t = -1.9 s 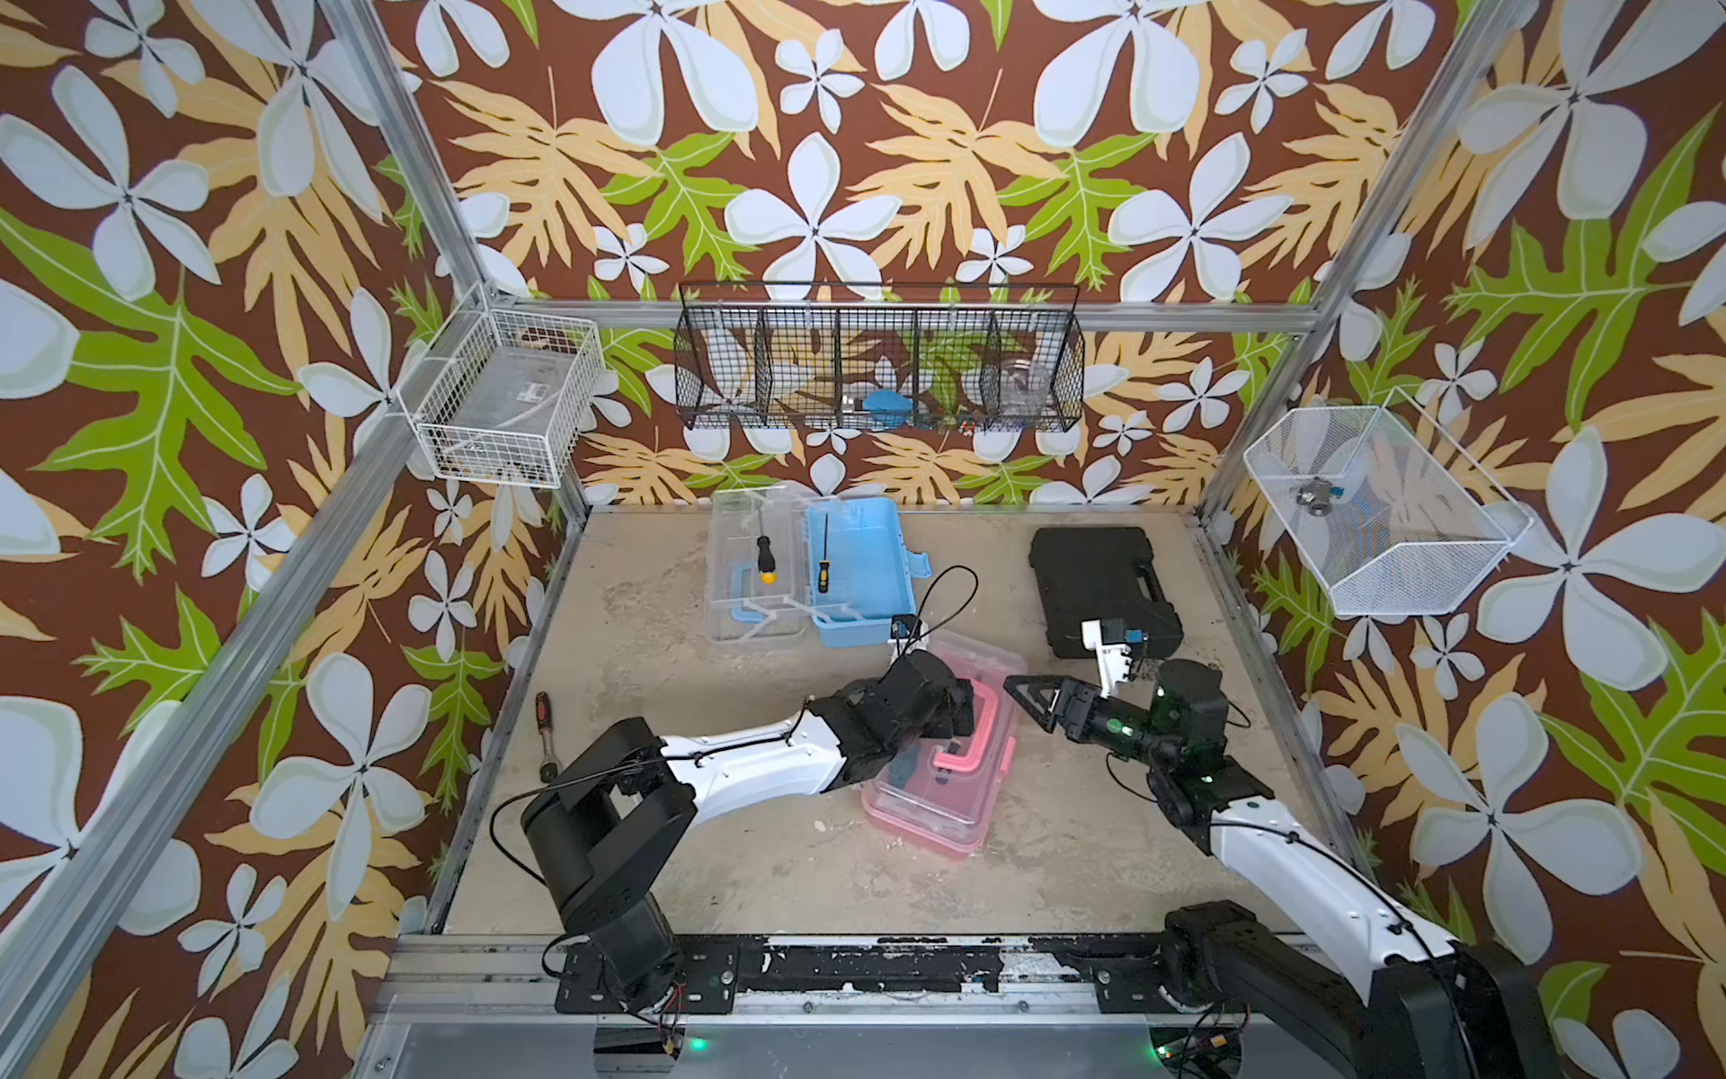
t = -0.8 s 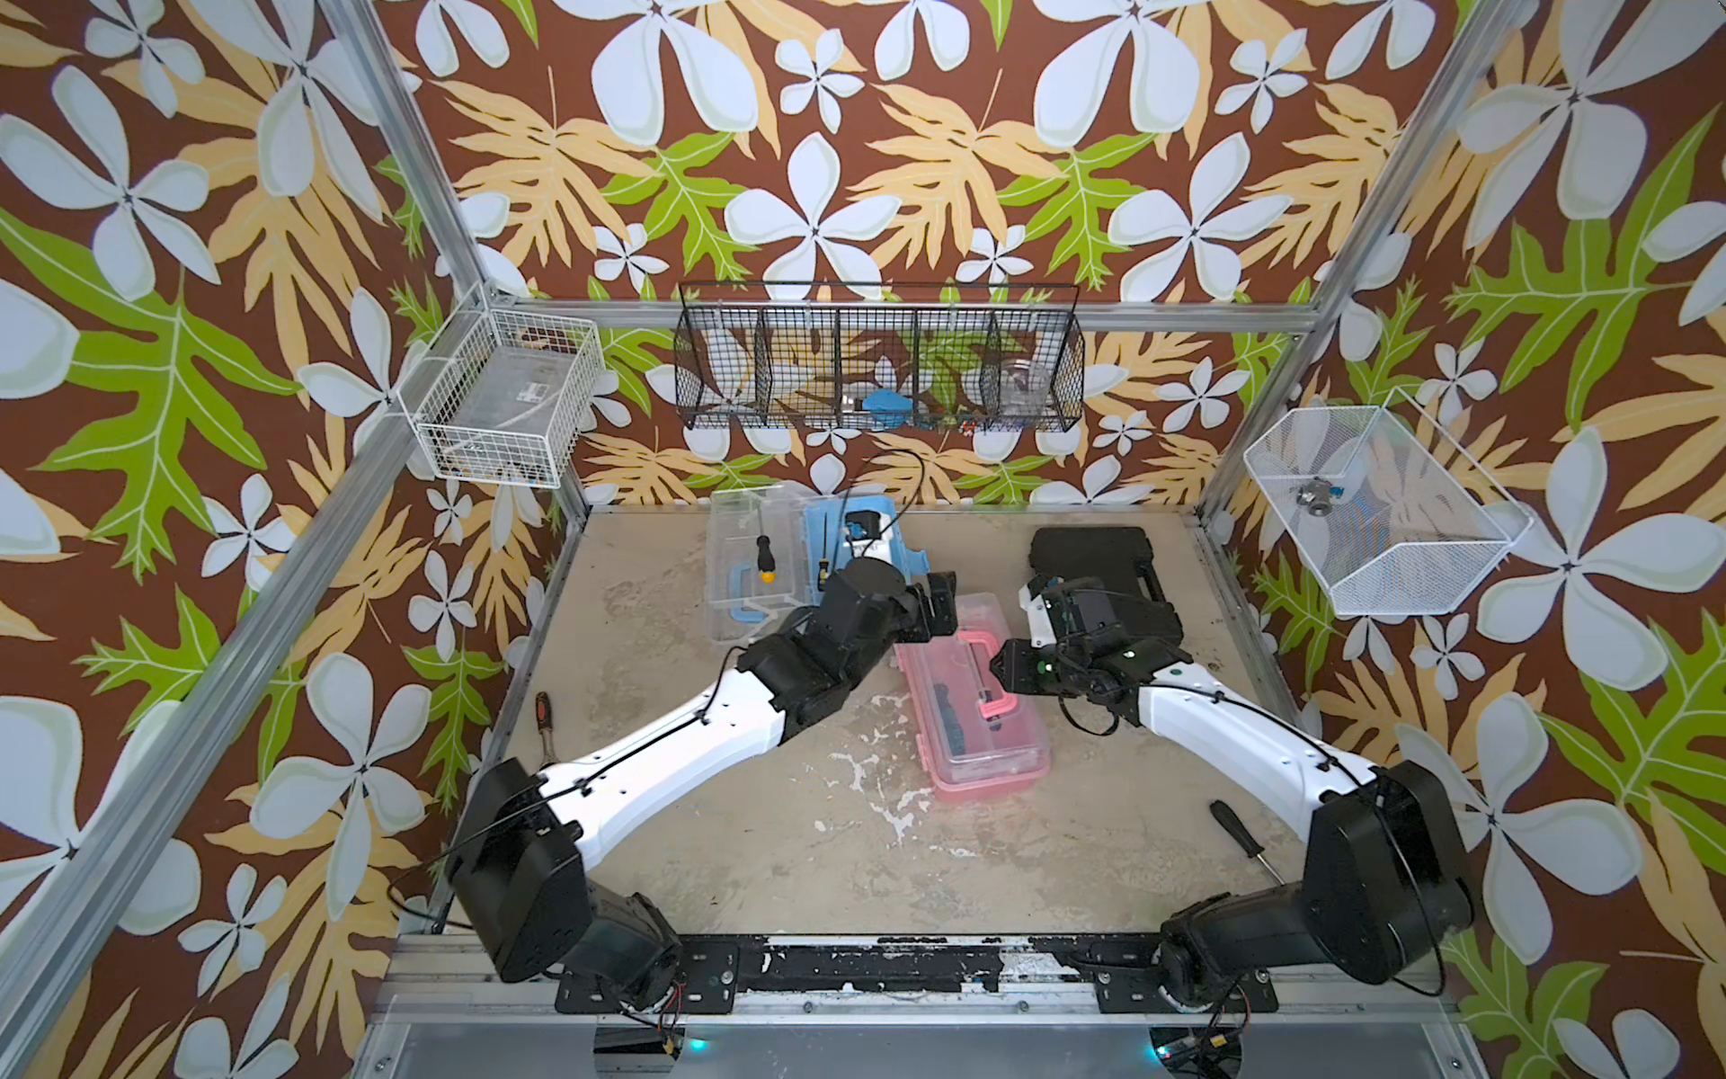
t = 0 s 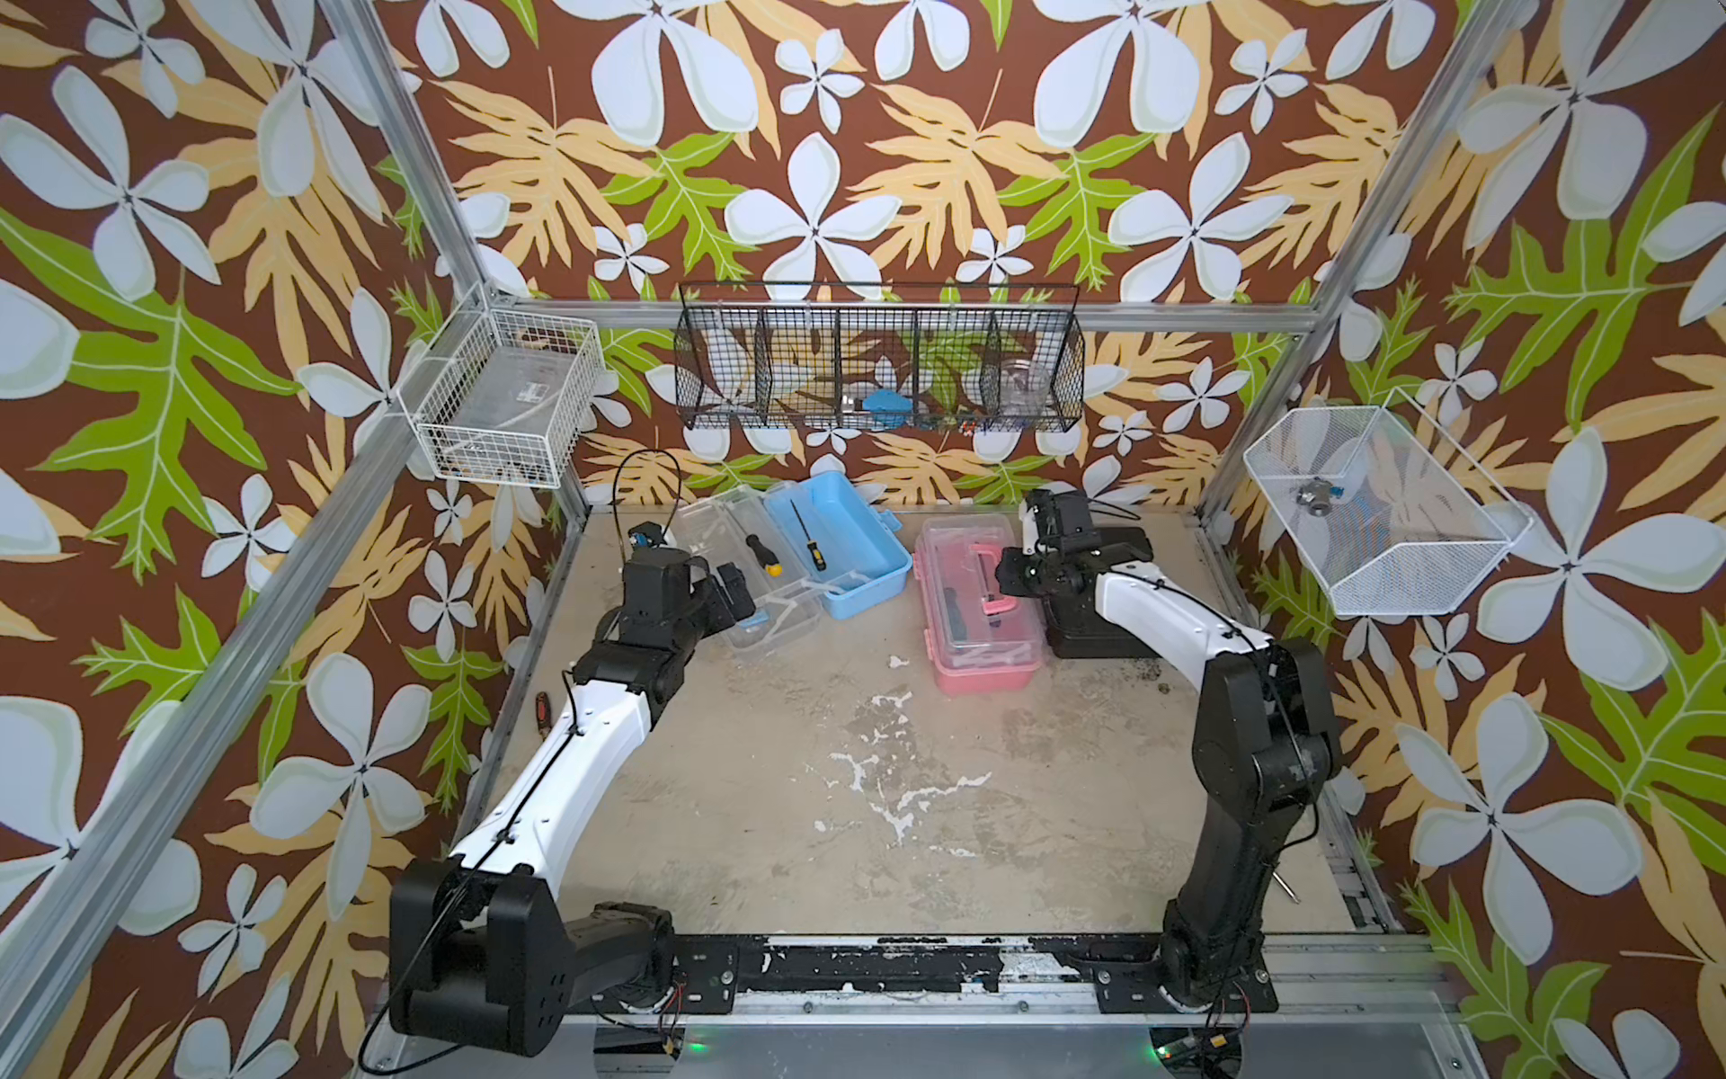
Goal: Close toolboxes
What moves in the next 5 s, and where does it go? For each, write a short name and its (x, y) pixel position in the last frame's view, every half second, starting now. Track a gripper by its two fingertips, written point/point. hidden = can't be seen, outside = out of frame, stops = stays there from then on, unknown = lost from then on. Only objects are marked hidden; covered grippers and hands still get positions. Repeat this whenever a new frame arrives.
pink toolbox with clear lid: (979, 602) (979, 602) (979, 602) (979, 602) (979, 602) (976, 584) (980, 570) (995, 566) stops
blue toolbox with clear lid: (796, 556) (796, 556) (796, 556) (788, 561) (786, 592) (812, 625) (844, 657) (879, 688) (898, 702) stops
thick black and orange screwdriver: (755, 545) (755, 545) (754, 544) (744, 545) (741, 576) (780, 607) (826, 638) (868, 669) (896, 683) stops
thin black and yellow screwdriver: (809, 539) (809, 539) (808, 539) (800, 543) (796, 573) (813, 617) (843, 657) (882, 688) (896, 701) (921, 701) (945, 701)
robot's left gripper: (677, 600)/(739, 574) (646, 633)/(684, 600) (693, 641)/(722, 616) (690, 626)/(705, 618) (679, 652)/(683, 651) (707, 666)/(712, 666) (716, 674)/(720, 674) (758, 697)/(762, 698) (772, 702)/(776, 702) (780, 700)/(784, 700) (775, 718)/(785, 720)
robot's right gripper: (998, 571)/(1020, 573) (1000, 533)/(1049, 532) (1003, 595)/(1047, 593) (1005, 609)/(1049, 607) (983, 645)/(1018, 639) (993, 649)/(1029, 647) (996, 612)/(1035, 609) (983, 725)/(1006, 724) (982, 738)/(997, 737) (989, 740)/(998, 739) (1003, 722)/(1011, 722)

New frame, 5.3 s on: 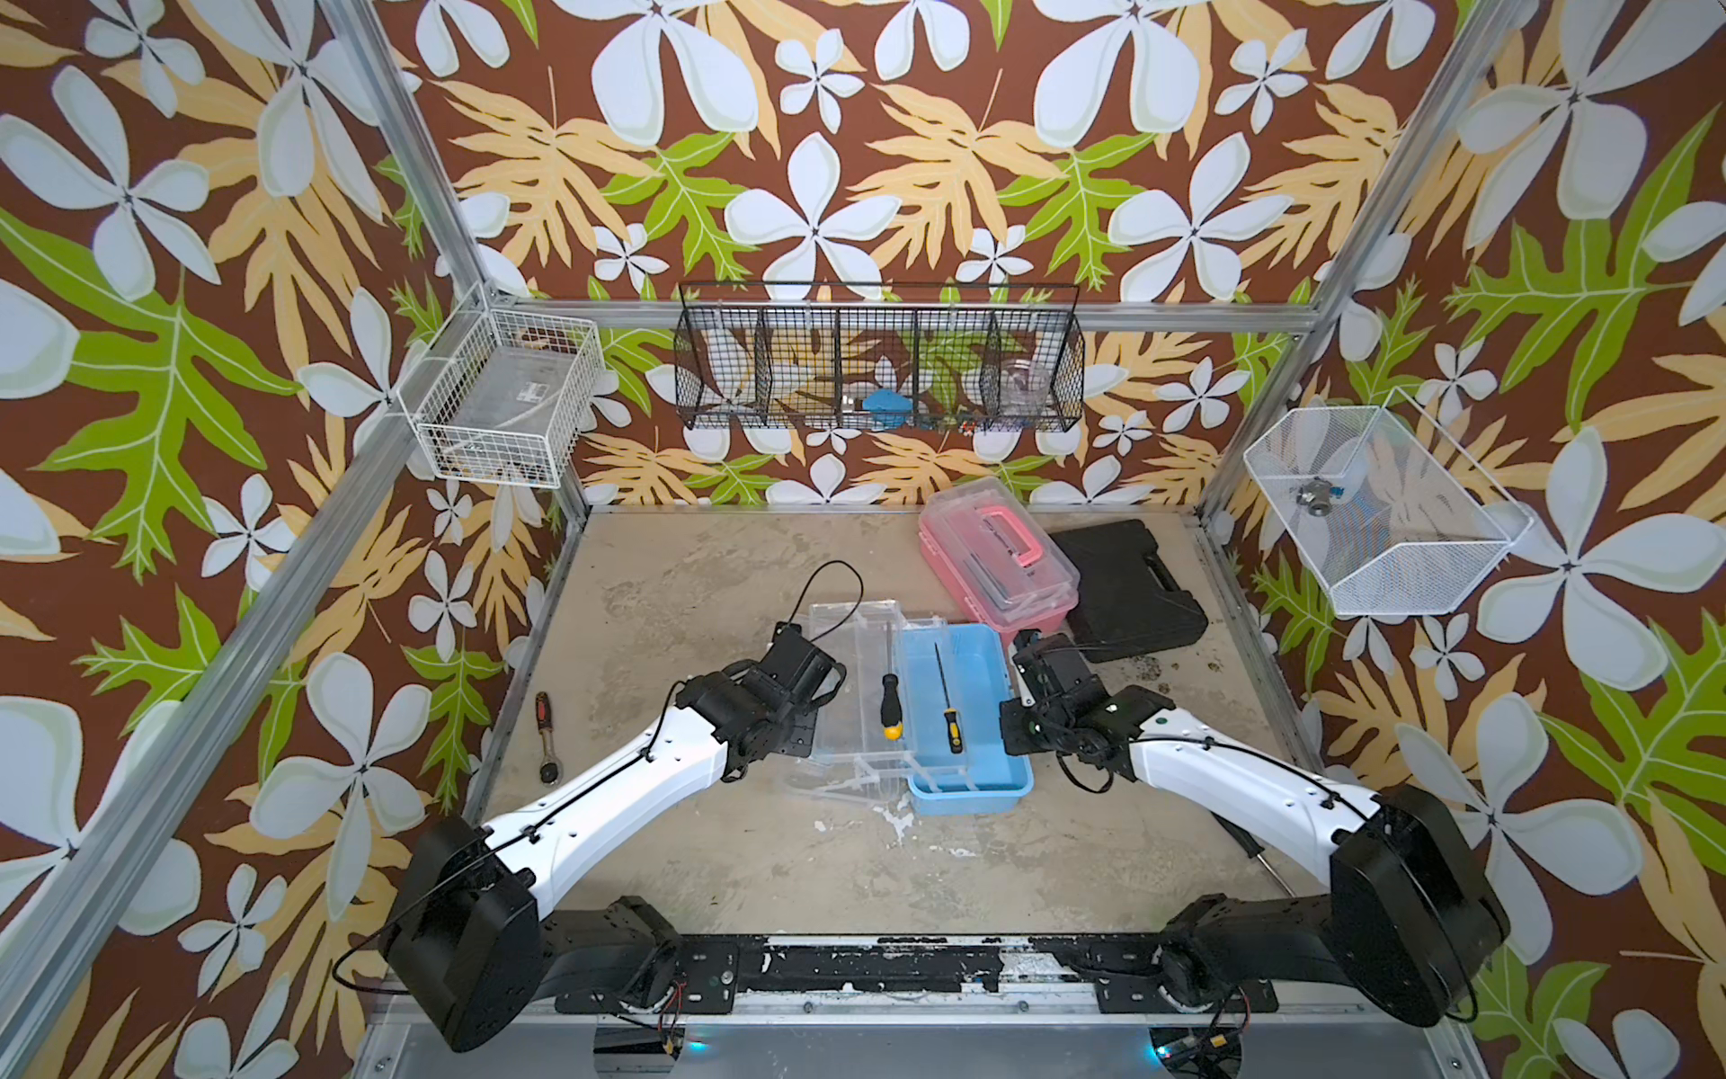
blue toolbox with clear lid: (914, 712) (920, 726) (912, 725) (904, 716) (892, 695) (885, 682) (886, 680) (887, 678) (886, 679) (881, 684) (871, 696)
thick black and orange screwdriver: (890, 682) (863, 709) (864, 705) (867, 692) (867, 668) (868, 655) (874, 652) (880, 649) (881, 650) (869, 659) (808, 675)
thin black and yellow screwdriver: (947, 701) (933, 718) (927, 717) (924, 709) (919, 689) (913, 674) (917, 673) (922, 672) (925, 673) (925, 676) (890, 685)
robot's left gripper: (775, 716)/(786, 718) (743, 720)/(798, 723) (766, 803)/(799, 795) (782, 778)/(786, 777) (758, 718)/(763, 718) (743, 701)/(747, 702) (759, 679)/(763, 680) (766, 682)/(770, 683) (738, 699)/(798, 711) (730, 683)/(802, 683) (728, 665)/(797, 658)
robot's right gripper: (1009, 721)/(1015, 720) (1014, 723)/(1020, 723) (1010, 724)/(1016, 723) (1006, 725)/(1011, 724) (990, 709)/(995, 708) (969, 694)/(975, 693) stops

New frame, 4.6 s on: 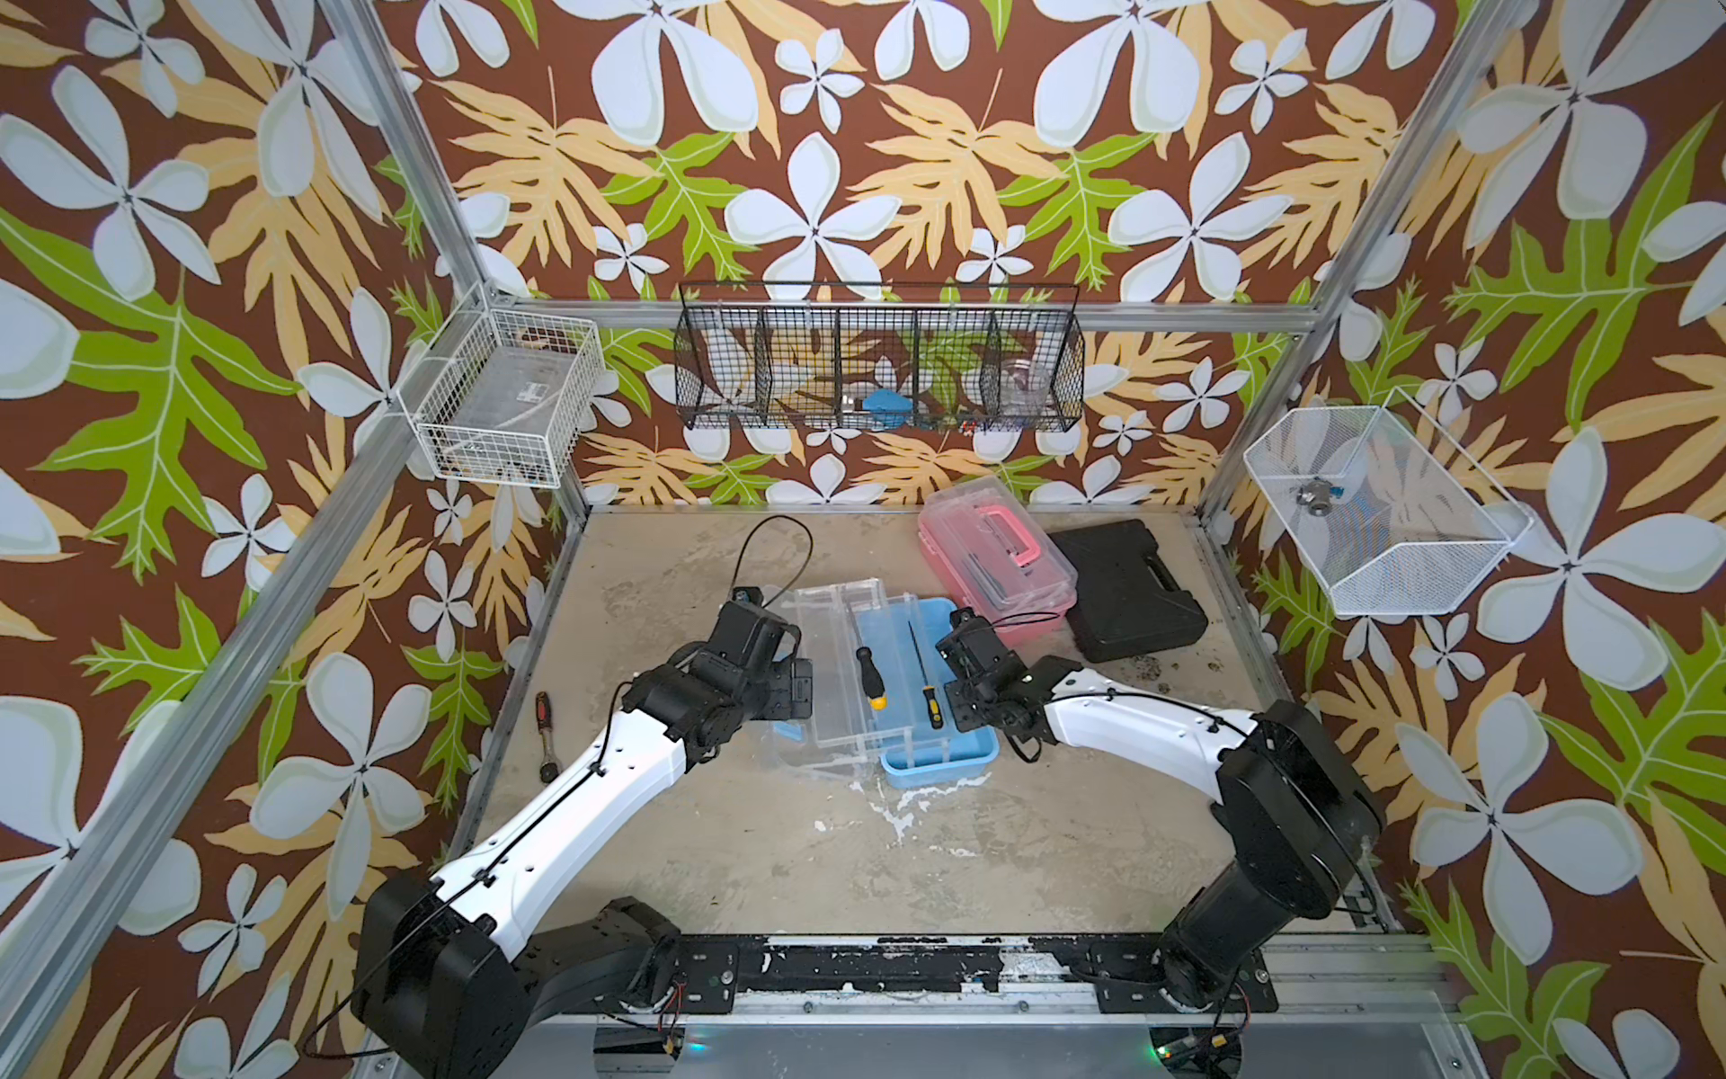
blue toolbox with clear lid: (879, 685) (870, 696) (867, 698) (866, 699) (866, 695) (863, 685) (864, 674) (877, 680) (863, 707) (856, 718) (854, 718)
thick black and orange screwdriver: (866, 661) (803, 676) (786, 681) (779, 682) (780, 678) (790, 662) (811, 643) (837, 648) (775, 707) (750, 731) (750, 731)
thin black and yellow screwdriver: (925, 677) (889, 686) (888, 687) (886, 688) (886, 685) (890, 677) (896, 668) (904, 669) (865, 696) (850, 707) (850, 707)
robot's left gripper: (732, 679)/(803, 679) (728, 663)/(797, 654) (690, 708)/(720, 688) (727, 748)/(747, 734) (747, 742)/(749, 740) (728, 704)/(730, 704) (742, 669)/(743, 669) (790, 642)/(791, 643) (826, 642)/(827, 643) (670, 670)/(712, 661) (698, 734)/(730, 714)

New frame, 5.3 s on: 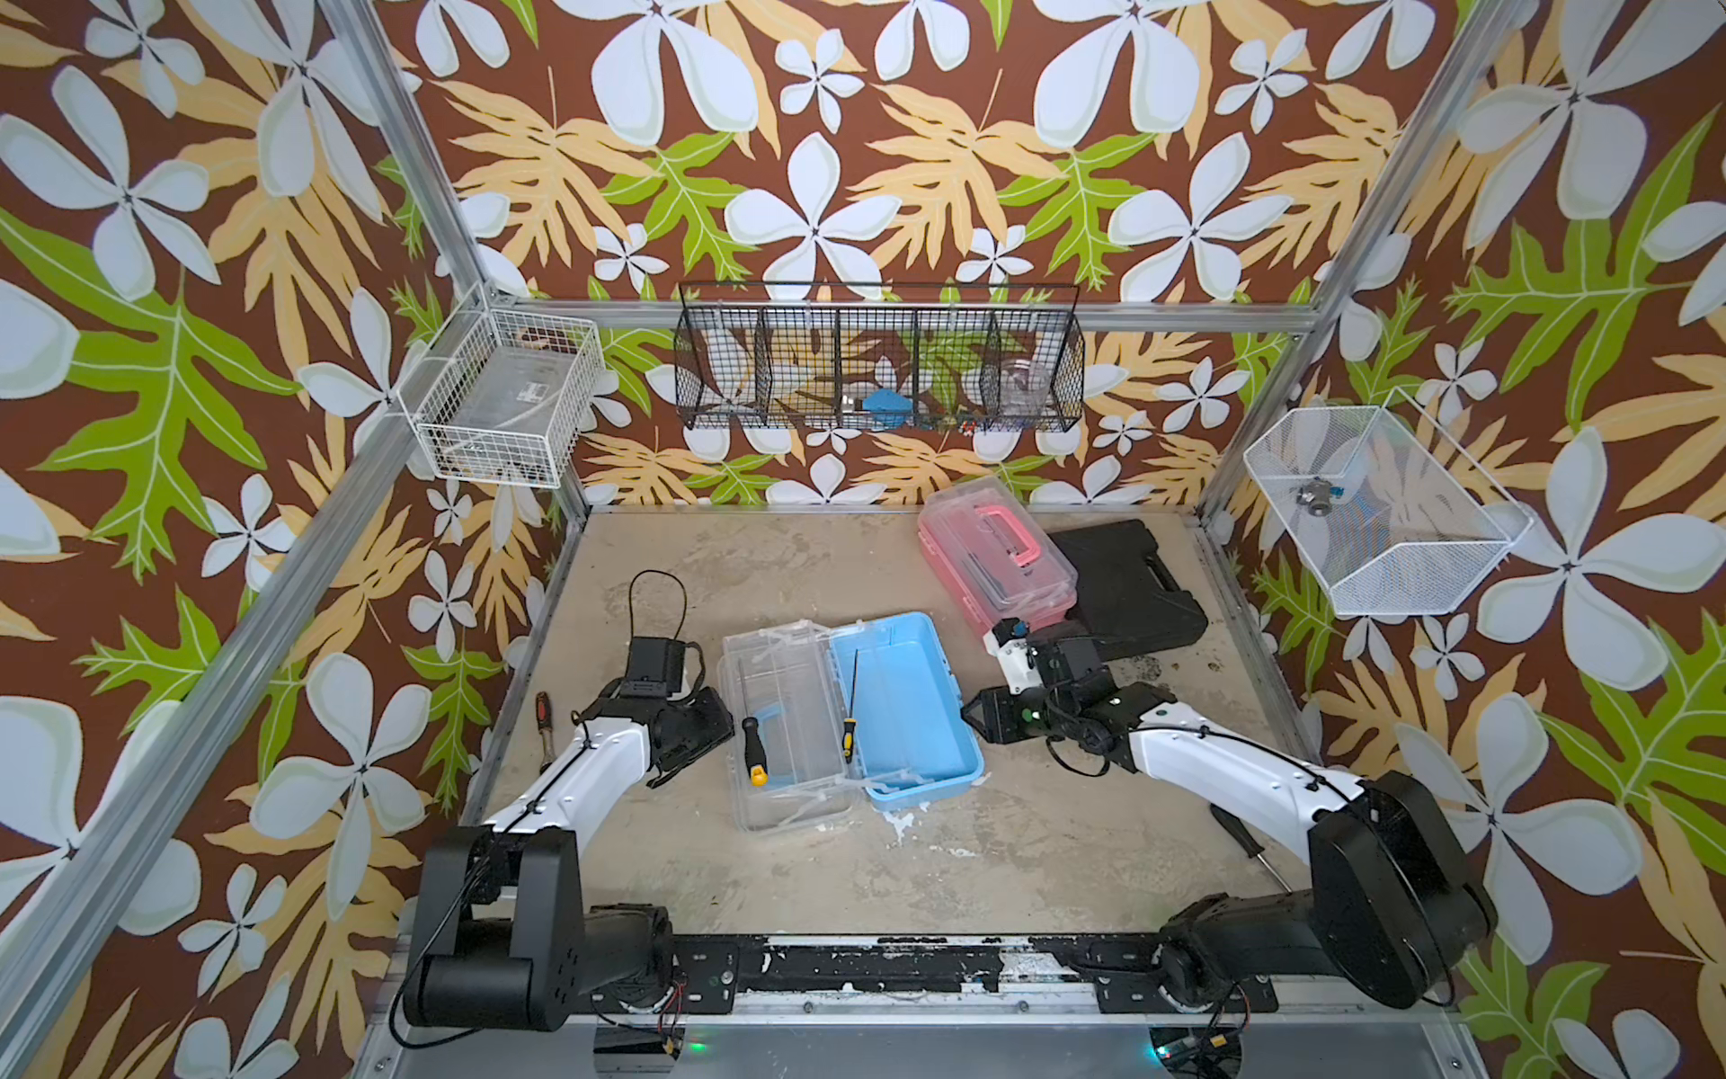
blue toolbox with clear lid: (852, 718) (849, 708) (852, 699) (855, 679) (867, 674) (876, 672) (888, 676) (902, 693) (908, 691) (888, 707) (887, 712)
thick black and orange screwdriver: (750, 731) (753, 720) (760, 703) (781, 681) (816, 661) (842, 650) (854, 654) (862, 672) (872, 676) (862, 721) (860, 728)
thin black and yellow screwdriver: (850, 707) (850, 695) (852, 681) (865, 667) (886, 661) (901, 658) (909, 664) (923, 686) (927, 692) (888, 714) (884, 720)
robot's left gripper: (709, 736)/(734, 721) (733, 726)/(736, 724) (727, 704)/(731, 702) (730, 670)/(735, 669) (765, 628)/(769, 629) (797, 610)/(801, 612) (815, 604)/(819, 606) (839, 612)/(843, 614) (870, 615)/(874, 617) (936, 669)/(947, 674) (913, 628)/(964, 642)

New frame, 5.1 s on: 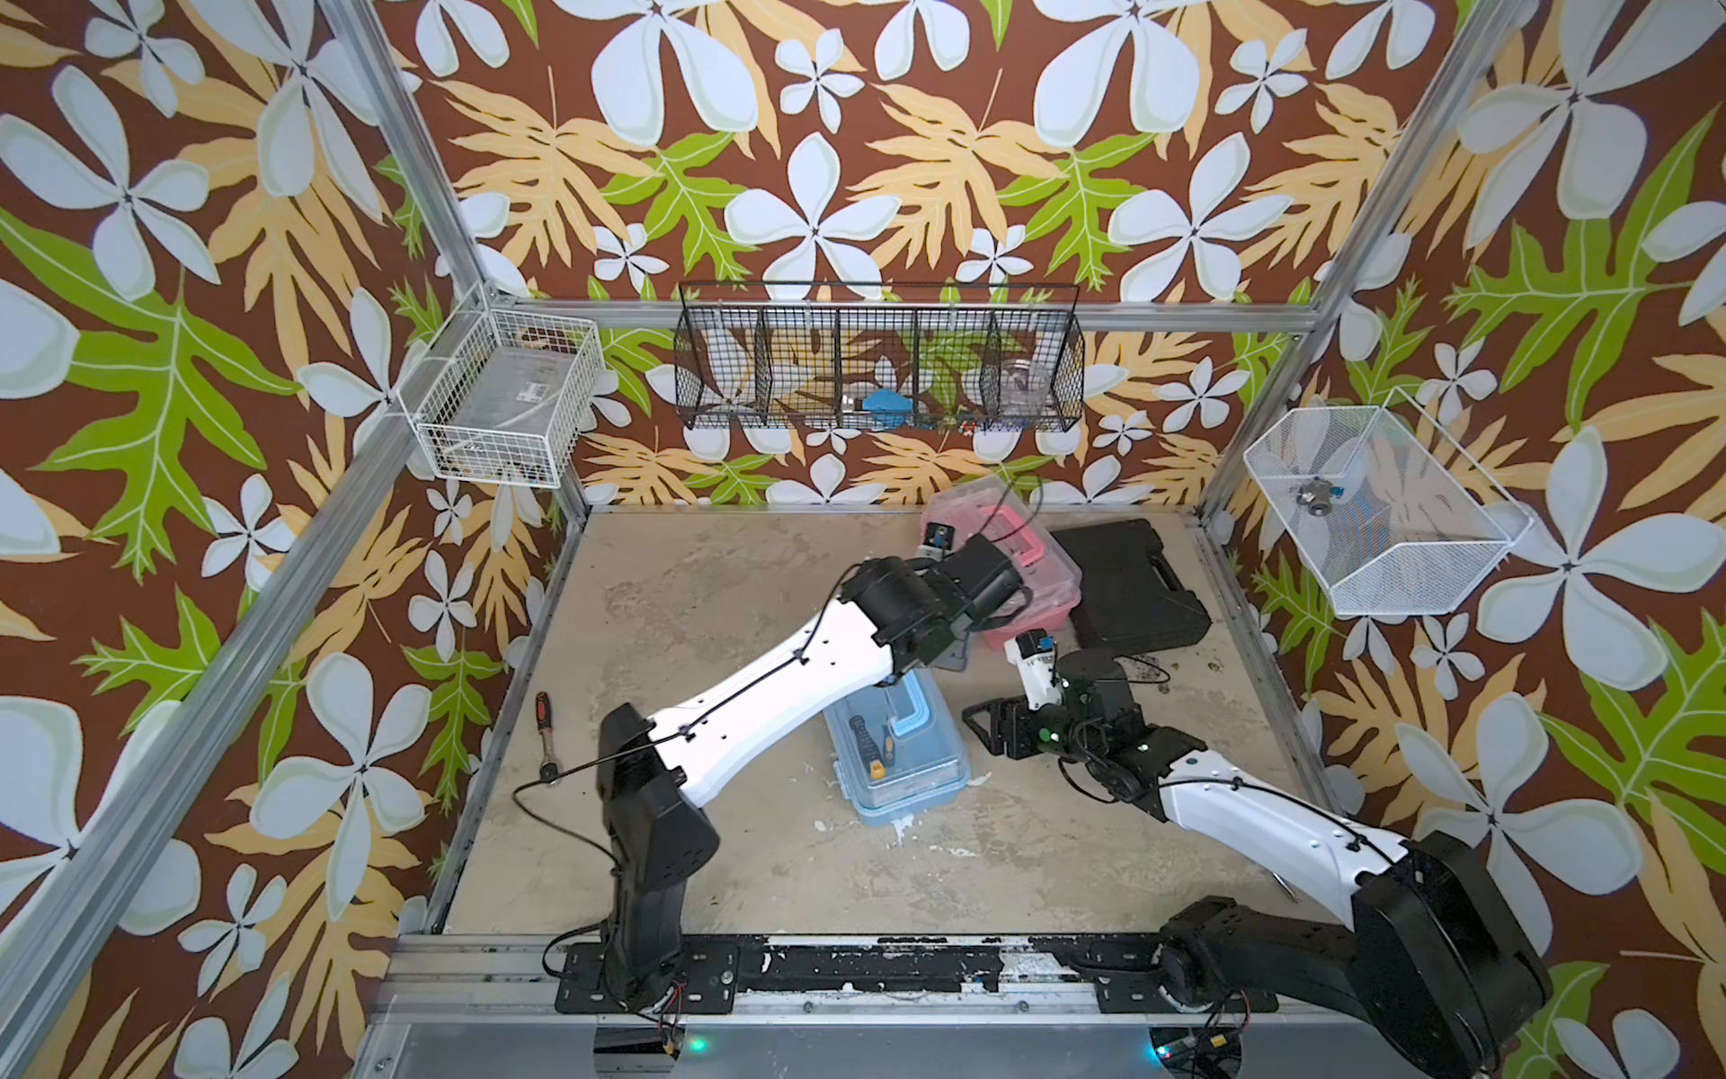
thick black and orange screwdriver: (860, 728) (861, 727) (865, 713) (843, 701) (832, 701) stops
thin black and yellow screwdriver: (885, 720) (885, 719) (885, 711) (867, 704) (858, 704) (851, 704) (859, 703) (867, 702) stops
robot's left gripper: (886, 624)/(943, 636) (821, 690)/(891, 694) (844, 669)/(895, 673) (824, 658)/(873, 664) (807, 667)/(855, 669) (811, 660)/(860, 662) stops
robot's right gripper: (964, 715)/(998, 708) (967, 712)/(1006, 706) (971, 705)/(1010, 701) (976, 715)/(1008, 719) (961, 720)/(978, 730) (938, 722)/(952, 733) (933, 714)/(944, 726) (929, 707)/(937, 720) (927, 708)/(933, 724) (930, 707)/(935, 725) (939, 701)/(944, 718)

